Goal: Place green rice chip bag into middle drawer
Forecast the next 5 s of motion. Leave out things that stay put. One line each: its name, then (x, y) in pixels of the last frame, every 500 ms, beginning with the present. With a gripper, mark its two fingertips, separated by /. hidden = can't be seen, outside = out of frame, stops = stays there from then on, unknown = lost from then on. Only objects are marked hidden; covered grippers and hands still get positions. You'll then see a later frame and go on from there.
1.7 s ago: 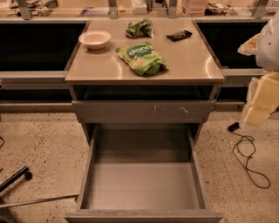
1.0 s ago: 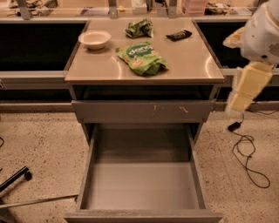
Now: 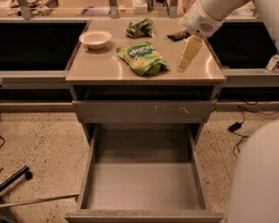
green Dang rice chip bag: (142, 58) (142, 58) (142, 58) (142, 58) (142, 58) (142, 58) (142, 57) (141, 56) (140, 54) (138, 63) (140, 73)
robot gripper: (179, 23)/(180, 71) (173, 22)/(174, 69) (162, 26)/(164, 70) (152, 32)/(154, 73) (150, 37)/(151, 77) (148, 42)/(149, 77) (147, 48)/(147, 74) (145, 52)/(146, 70) (145, 52)/(145, 67) (146, 58)/(147, 72) (151, 66)/(153, 78)

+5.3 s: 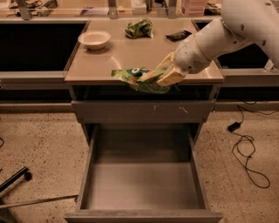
green Dang rice chip bag: (143, 80) (142, 87) (141, 95) (140, 106) (139, 127) (138, 148) (136, 156) (129, 157) (130, 157) (134, 157) (137, 161)
robot gripper: (155, 71)/(158, 83) (155, 78)/(158, 90) (154, 84)/(157, 96) (154, 96)/(156, 108) (151, 119)/(153, 130) (149, 141)/(150, 152) (147, 150)/(147, 161) (140, 153)/(139, 163) (140, 154)/(138, 164) (143, 156)/(140, 165) (145, 160)/(142, 169)

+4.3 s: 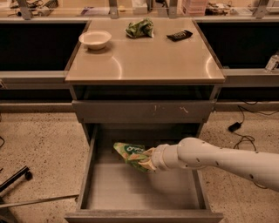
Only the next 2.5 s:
green Dang rice chip bag: (133, 156) (136, 160) (139, 163) (141, 166) (141, 166) (143, 169)
robot gripper: (142, 154)/(139, 163) (145, 159)/(142, 168) (147, 163)/(144, 172) (149, 166)/(146, 175) (149, 166)/(146, 175) (150, 163)/(143, 180)

